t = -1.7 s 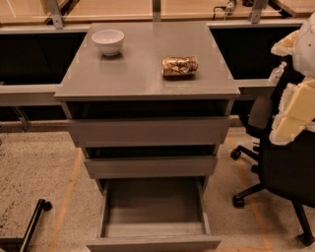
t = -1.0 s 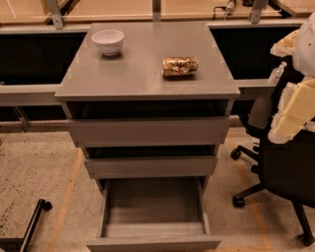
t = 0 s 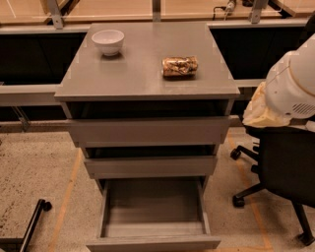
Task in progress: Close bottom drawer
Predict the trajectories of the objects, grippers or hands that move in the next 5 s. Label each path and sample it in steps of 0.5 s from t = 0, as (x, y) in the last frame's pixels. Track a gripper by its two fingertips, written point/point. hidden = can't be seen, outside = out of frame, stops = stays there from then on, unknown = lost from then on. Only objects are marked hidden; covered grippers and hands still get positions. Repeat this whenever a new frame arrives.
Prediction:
robot gripper with yellow fingers: (244, 123)/(244, 117) (235, 130)/(236, 124) (229, 145)/(229, 139) (223, 164)/(224, 158) (220, 177)/(220, 172) (217, 187)/(217, 182) (214, 196)/(214, 191) (209, 202)/(209, 197) (206, 207)/(207, 202) (204, 212)/(205, 208) (203, 219)/(203, 215)

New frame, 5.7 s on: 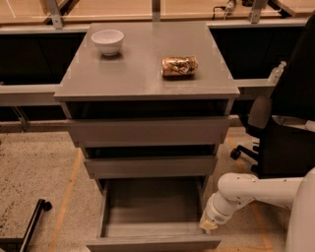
grey wooden drawer: (154, 215) (154, 215) (154, 215) (154, 215) (154, 215) (154, 214) (153, 213) (153, 204) (153, 200) (152, 194) (152, 188)
robot gripper with yellow fingers: (201, 227)/(201, 223) (200, 230)/(200, 226) (200, 233)/(200, 229) (200, 239)/(200, 235) (198, 245)/(198, 240) (197, 248)/(198, 243) (196, 248)/(197, 243) (195, 240)/(195, 236) (192, 234)/(192, 230) (189, 227)/(189, 223) (187, 223)/(187, 219)

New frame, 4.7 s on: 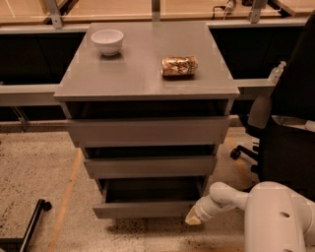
grey wooden drawer: (152, 190) (152, 188) (152, 188) (152, 184) (152, 183) (152, 182) (152, 182) (152, 182) (152, 182) (152, 181) (152, 179)
robot gripper with yellow fingers: (187, 223)/(187, 219) (185, 221)/(185, 218) (182, 217)/(182, 214) (178, 215)/(179, 212) (179, 217)/(179, 213) (178, 221)/(180, 209) (179, 232)/(182, 200) (177, 229)/(181, 200) (173, 218)/(176, 201) (174, 203)/(175, 200) (174, 199)/(175, 196)

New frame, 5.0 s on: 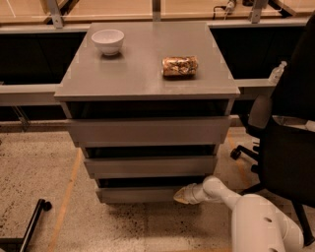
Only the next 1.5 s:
robot gripper with yellow fingers: (174, 199)/(175, 196) (174, 199)/(174, 197) (173, 203)/(174, 196) (171, 206)/(173, 195)

